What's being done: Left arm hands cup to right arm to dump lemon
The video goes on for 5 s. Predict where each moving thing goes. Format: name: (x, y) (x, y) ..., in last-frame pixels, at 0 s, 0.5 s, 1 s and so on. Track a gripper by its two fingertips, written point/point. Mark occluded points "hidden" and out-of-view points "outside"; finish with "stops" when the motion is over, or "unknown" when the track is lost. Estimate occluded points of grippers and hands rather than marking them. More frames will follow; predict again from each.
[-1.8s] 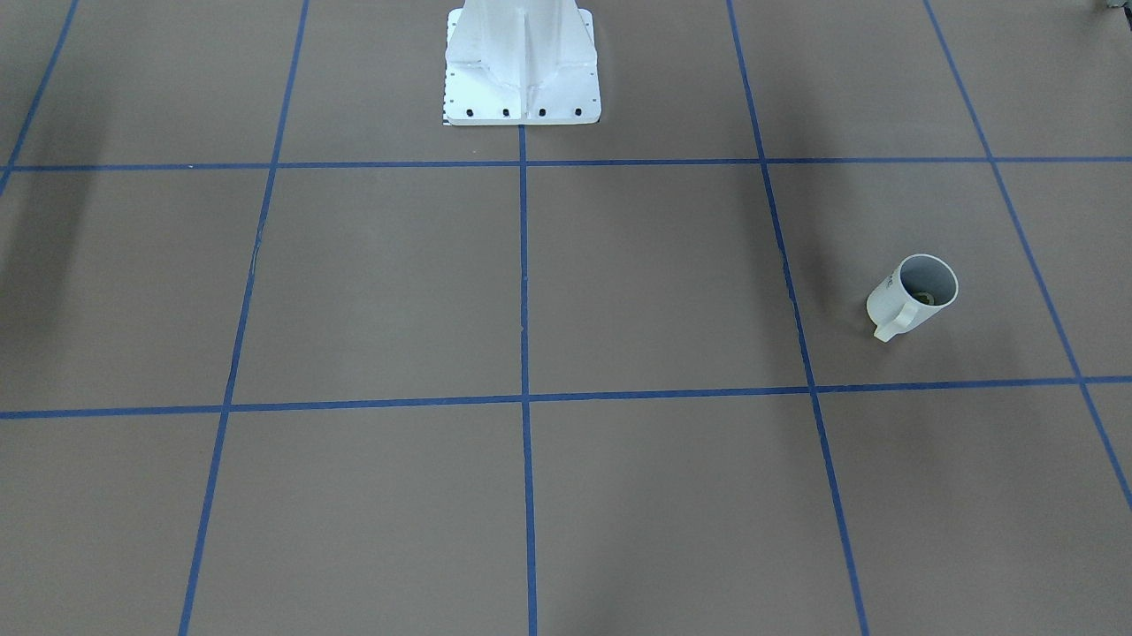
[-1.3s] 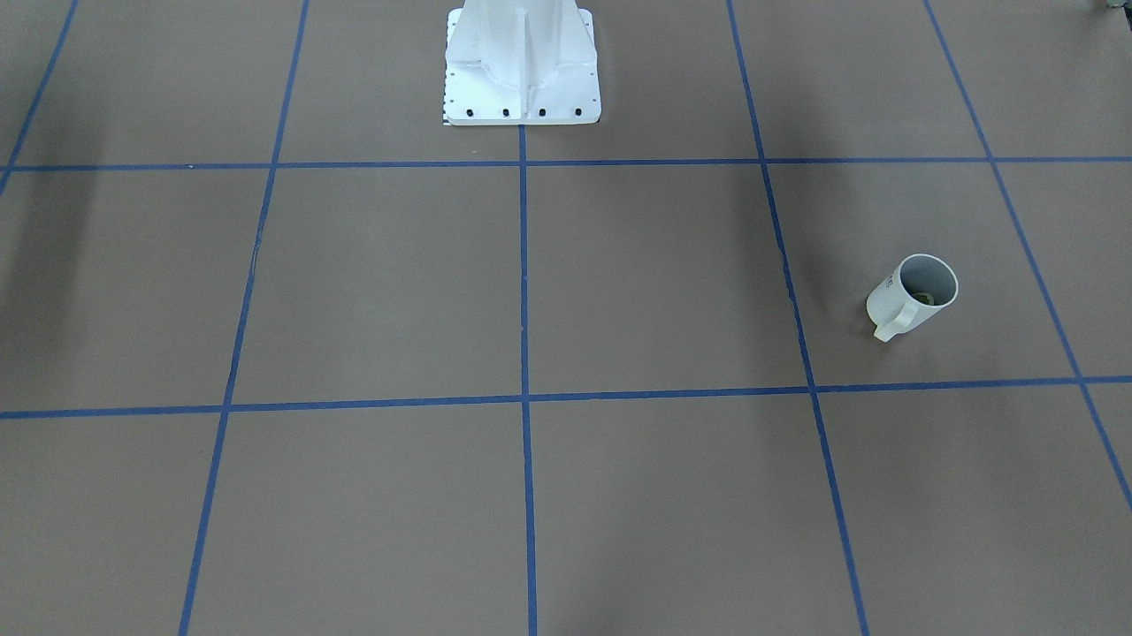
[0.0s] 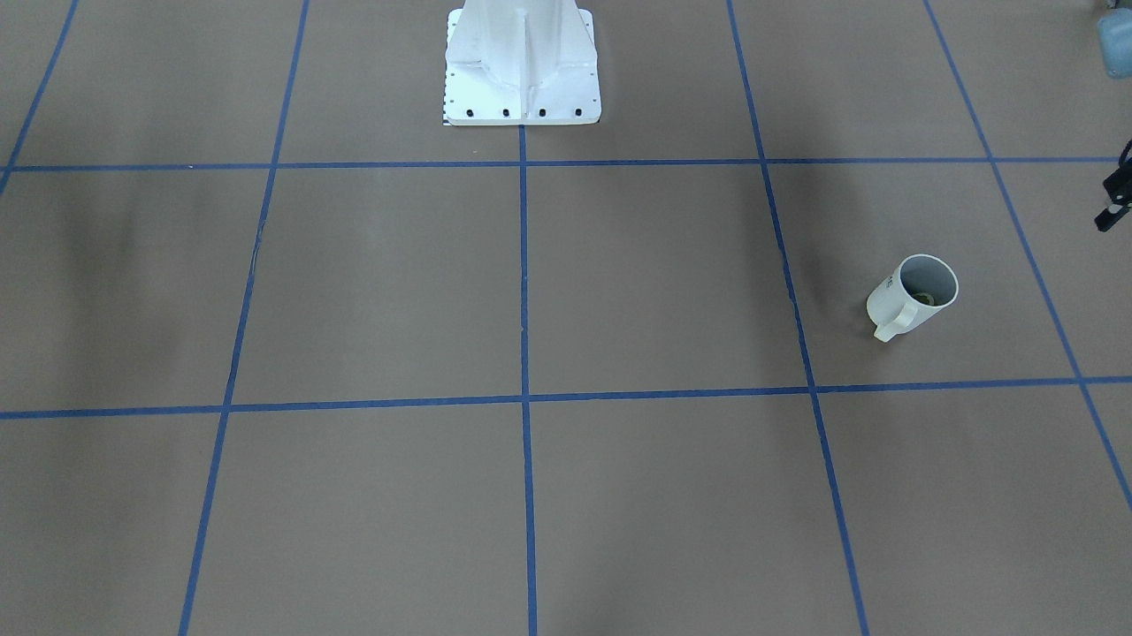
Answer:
white mug: (911, 297) (911, 297) (911, 297) (910, 296) (905, 291) (900, 287) (889, 286) (827, 323) (762, 357) (653, 364) (584, 345)
lemon slice: (920, 300) (920, 300) (920, 300) (919, 299) (912, 292) (906, 285) (900, 279) hidden hidden (614, 357) (594, 342)
robot's left gripper: outside/(1104, 228) (1056, 262)/(996, 254) (1000, 271)/(942, 264) (982, 276)/(924, 270) (961, 283)/(928, 280) (938, 284)/(936, 284) (934, 275)/(932, 274) (893, 291)/(891, 291) (790, 315)/(789, 317) (655, 322)/(654, 324) (606, 304)/(605, 306)
robot's right gripper: outside (131, 288)/(49, 323) (159, 289)/(80, 325) (162, 289)/(82, 324) (161, 290)/(81, 325) (162, 289)/(82, 325) (197, 288)/(120, 335) (305, 287)/(232, 336) (447, 256)/(380, 303) (519, 263)/(462, 300) (534, 258)/(482, 293)

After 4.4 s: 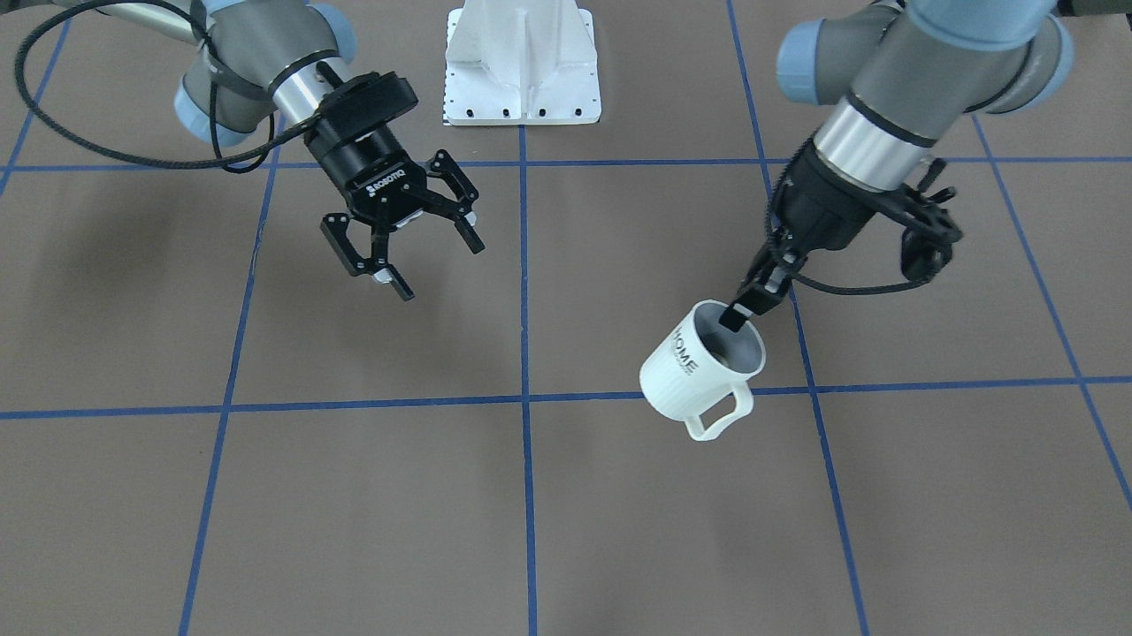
white mug: (702, 367) (592, 351) (564, 330) (535, 309) (523, 289) (513, 268) (511, 266) (510, 265) (508, 263) (430, 255) (337, 245)
lemon slice: hidden (602, 348) (575, 327) (547, 306) (536, 286) (526, 266) (522, 264) (519, 264) (515, 263) (438, 254) (348, 243)
robot's left gripper: (686, 325)/(686, 327) (615, 310)/(614, 311) (583, 287)/(582, 288) (565, 270)/(564, 272) (553, 249)/(551, 250) (545, 231)/(544, 233) (542, 224)/(541, 226) (552, 207)/(532, 219) (628, 196)/(576, 215) (752, 229)/(686, 235) (957, 274)/(878, 264)
robot's right gripper: (505, 259)/(444, 299) (532, 261)/(479, 295) (533, 260)/(480, 293) (528, 265)/(472, 297) (526, 268)/(470, 299) (526, 268)/(471, 299) (526, 269)/(471, 298) (524, 272)/(473, 299) (515, 278)/(458, 308) (482, 291)/(417, 319) (389, 278)/(313, 307)

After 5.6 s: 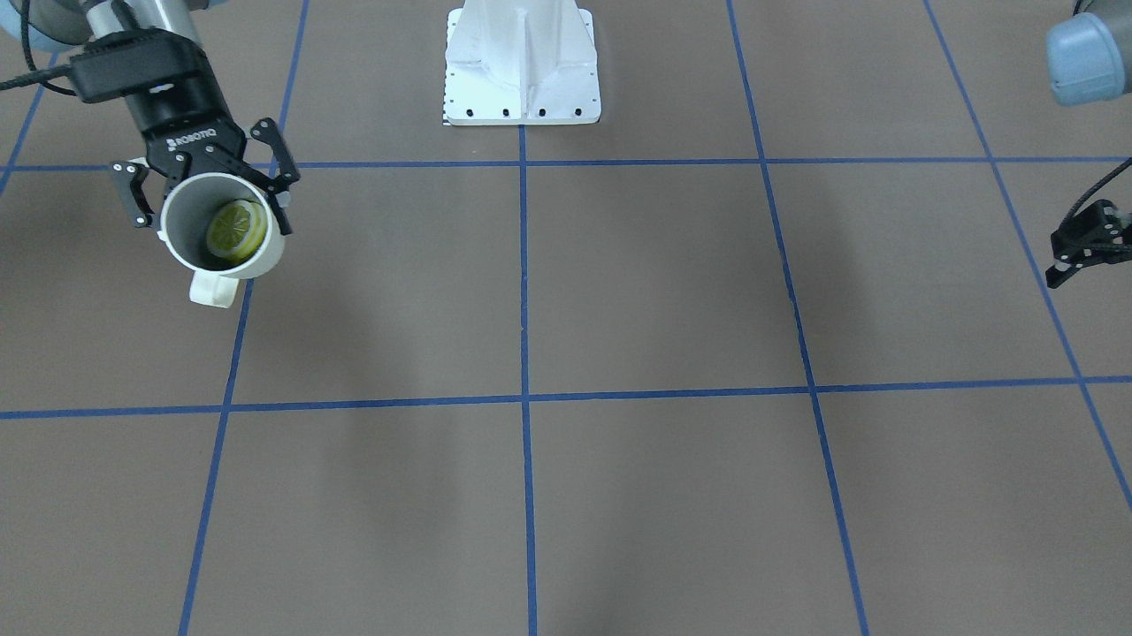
robot's right gripper: (231, 225)/(151, 253) (62, 223)/outside outside outside outside outside outside outside outside stops

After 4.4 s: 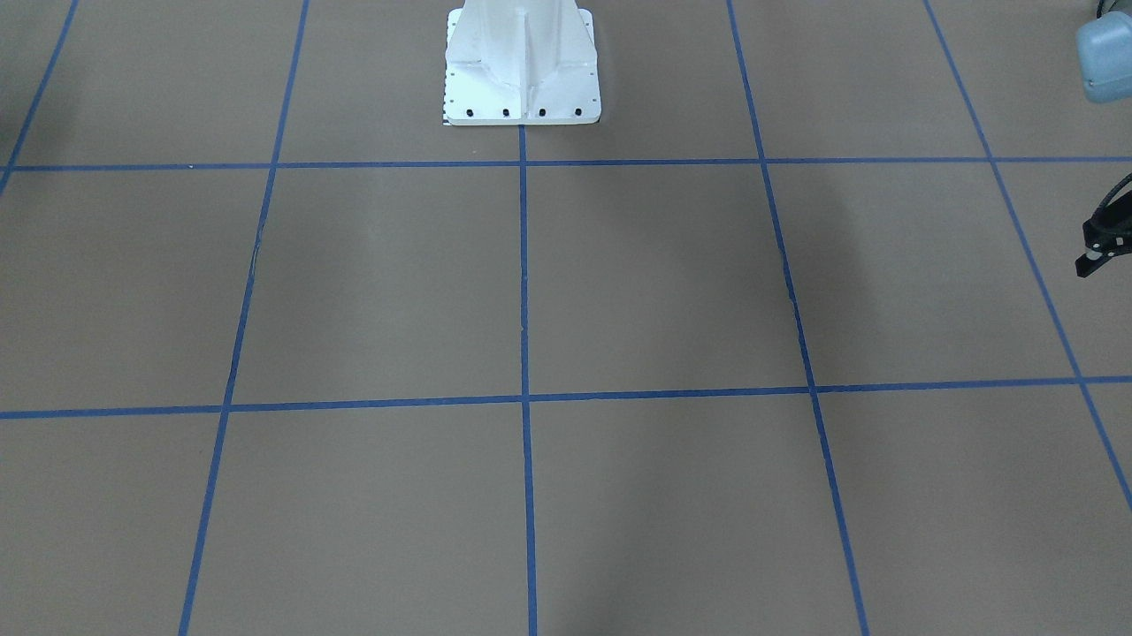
white mug: hidden hidden hidden hidden hidden hidden hidden hidden (25, 322) (159, 327) (318, 334)
robot's left gripper: outside/(1081, 273) outside/(1080, 274) outside/(1080, 274) outside/(1080, 275) outside/(1081, 275) outside/(1080, 270) outside/(1080, 269) outside/(1080, 269) outside/(1072, 261) (1069, 265)/(993, 239) (887, 267)/(819, 250)
robot's right gripper: outside outside outside outside outside outside outside outside (30, 307)/outside (251, 339)/(171, 374) (437, 347)/(364, 375)

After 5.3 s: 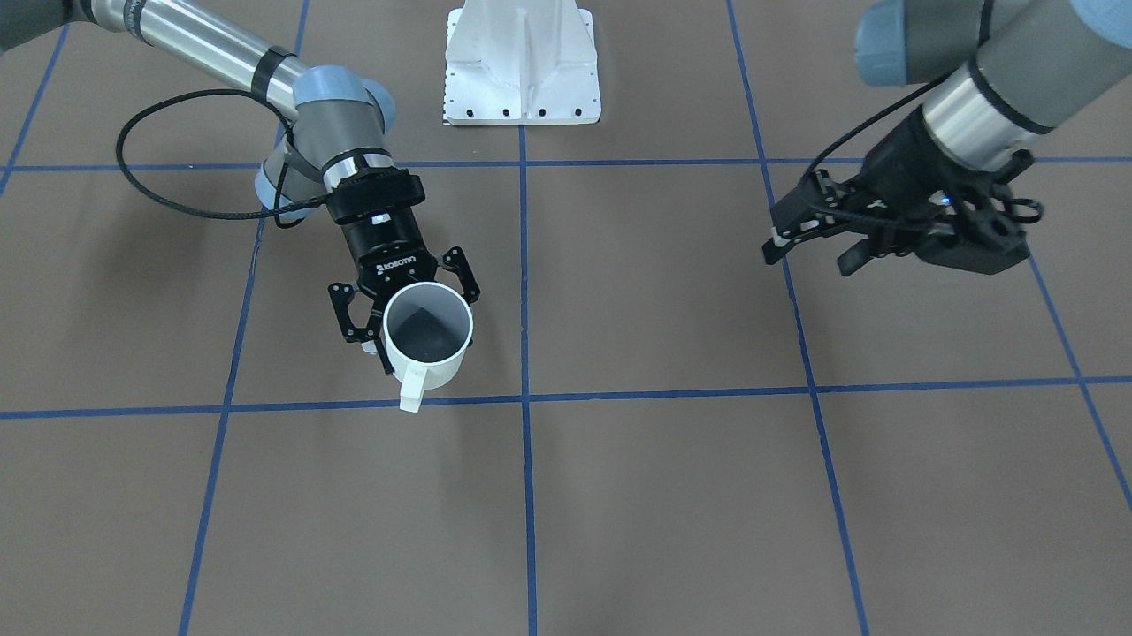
white mug: (426, 339) (482, 337) (522, 334) (527, 329) (532, 324) (534, 323) (534, 325) (533, 326) (532, 326) (532, 326) (563, 337)
robot's left gripper: (779, 274)/(708, 267) (672, 303)/(600, 303) (627, 317)/(555, 318) (598, 316)/(550, 315) (580, 315)/(559, 315) (574, 315)/(565, 315) (571, 315)/(568, 315) (571, 316)/(568, 315) (570, 315)/(567, 315) (570, 314)/(566, 314) (588, 322)/(585, 322)
robot's right gripper: (483, 361)/(412, 381) (513, 369)/(445, 383) (549, 344)/(484, 357) (554, 339)/(490, 351) (555, 338)/(490, 350) (556, 336)/(491, 349) (554, 334)/(485, 348) (552, 319)/(480, 334) (550, 260)/(480, 274) (552, 196)/(482, 214) (533, 203)/(458, 224)

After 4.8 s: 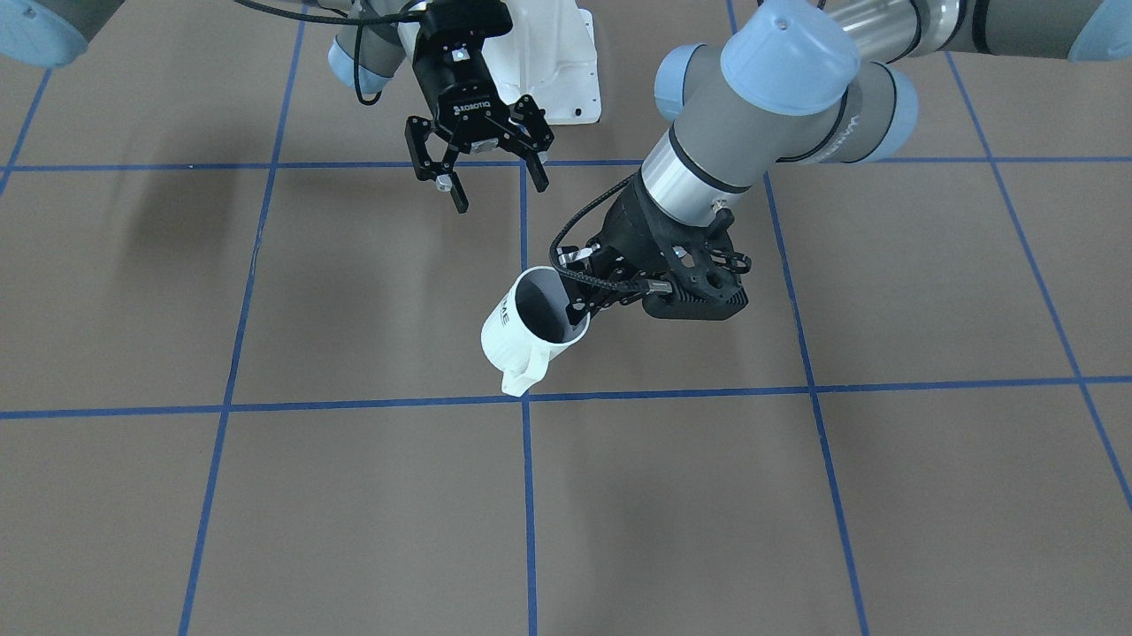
white mug: (536, 329) (597, 347) (700, 344) (796, 324) (892, 305) (942, 296) stops
robot's left gripper: (574, 316)/(570, 316) (627, 336)/(624, 336) (735, 335)/(732, 335) (859, 321)/(856, 321) (951, 303)/(948, 303) (982, 297)/(979, 296) (980, 298)/(966, 294) (1041, 297)/(983, 283) (1127, 281)/(1059, 266) outside outside
robot's right gripper: (543, 191)/(470, 210) (514, 234)/(437, 257) (435, 327)/(348, 355) (293, 373)/(198, 400) (159, 363)/(57, 395) outside outside outside outside outside outside

